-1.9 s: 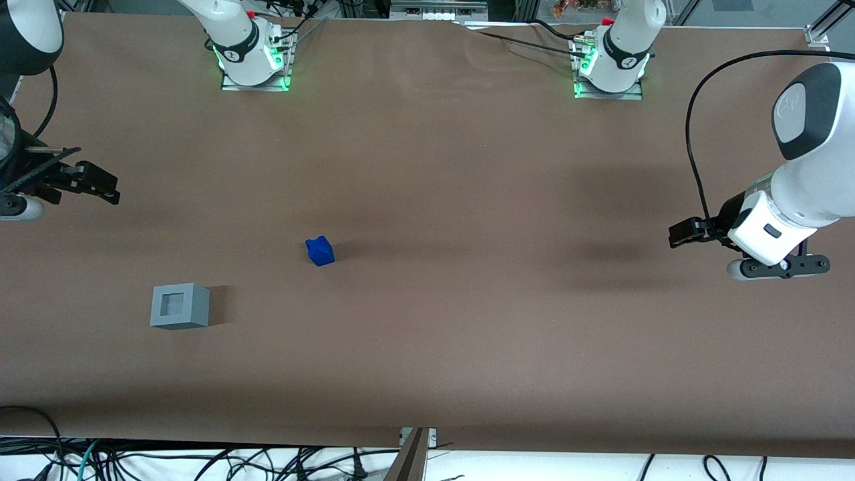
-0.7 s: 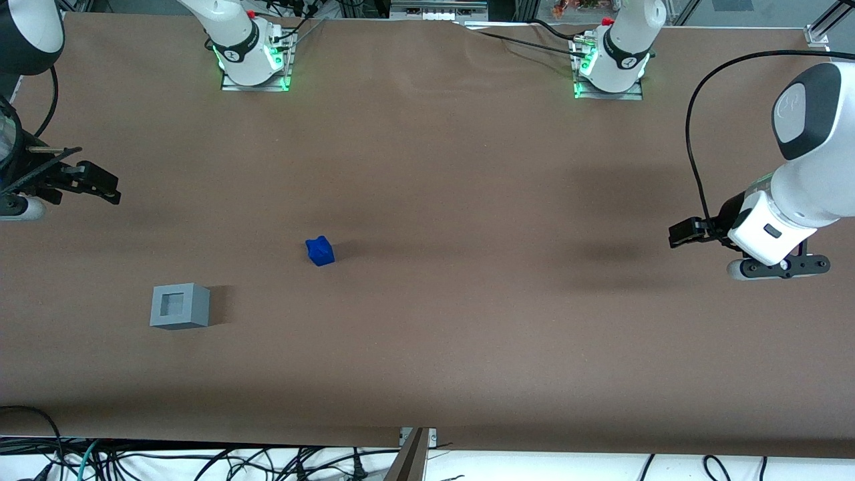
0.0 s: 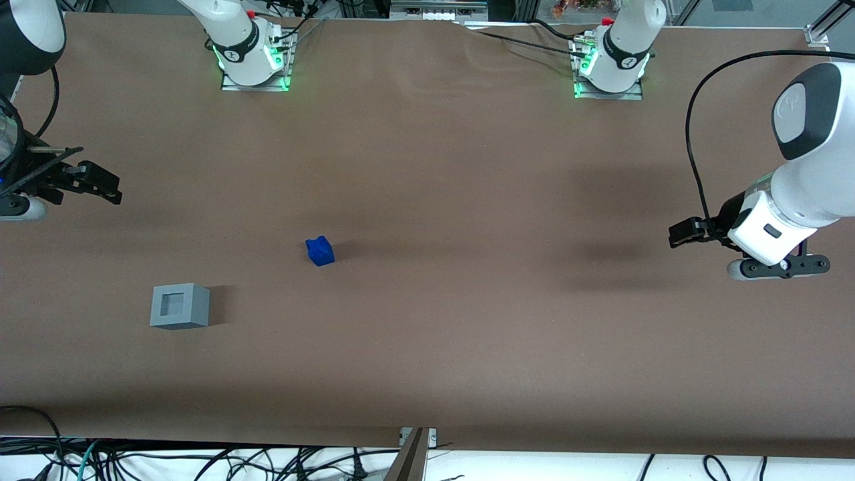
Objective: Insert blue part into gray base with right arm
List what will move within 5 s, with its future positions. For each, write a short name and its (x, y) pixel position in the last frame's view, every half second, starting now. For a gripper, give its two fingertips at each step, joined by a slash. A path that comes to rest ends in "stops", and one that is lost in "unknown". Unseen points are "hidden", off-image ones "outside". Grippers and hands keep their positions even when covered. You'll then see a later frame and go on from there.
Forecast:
blue part: (321, 251) (321, 251) (321, 251) (321, 251) (321, 252) (321, 252) (322, 252) (295, 261) (264, 271) (233, 281) (204, 289)
gripper: (63, 200)/(116, 200) (77, 206)/(128, 205) (154, 236)/(200, 232) (242, 258)/(283, 254) (294, 256)/(332, 255) (296, 256)/(333, 252) (298, 257)/(334, 252) (305, 257)/(330, 252) (302, 260)/(322, 256) (223, 280)/(246, 279) (172, 288)/(194, 290)

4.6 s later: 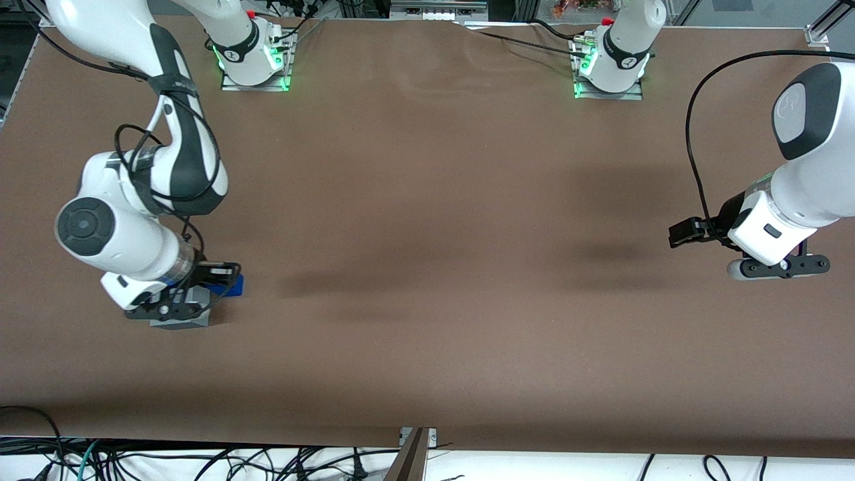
blue part: (227, 283) (199, 290) (171, 297) (163, 301) (164, 303) (164, 306) (164, 307) (164, 306) (164, 304) (164, 303) (166, 297)
gripper: (209, 283)/(231, 283) (164, 290)/(186, 291) (142, 299)/(164, 300) (139, 303)/(161, 303) (143, 305)/(165, 304) (142, 308)/(164, 307) (145, 311)/(167, 310) (145, 310)/(167, 309) (145, 309)/(166, 308) (145, 306)/(167, 306) (147, 301)/(168, 300)

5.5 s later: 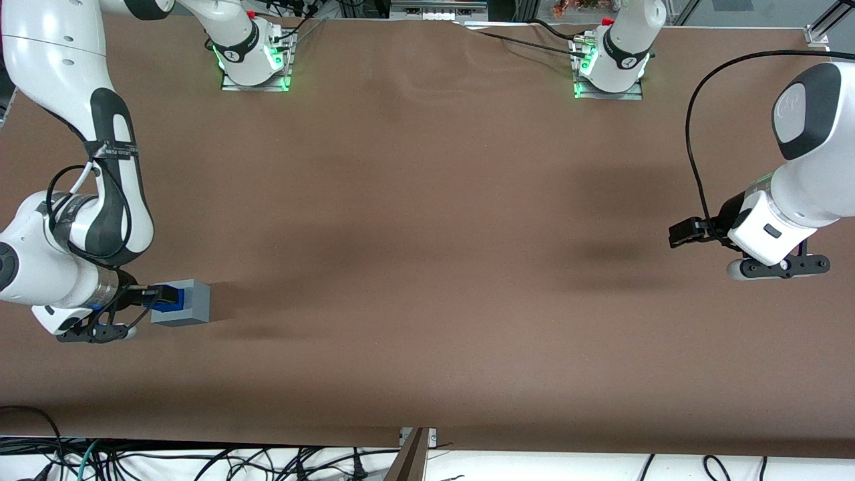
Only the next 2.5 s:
gripper: (143, 301)/(175, 300) (112, 321)/(156, 318) (89, 306)/(141, 298) (18, 263)/(81, 256) (41, 206)/(96, 200) (50, 196)/(103, 190)

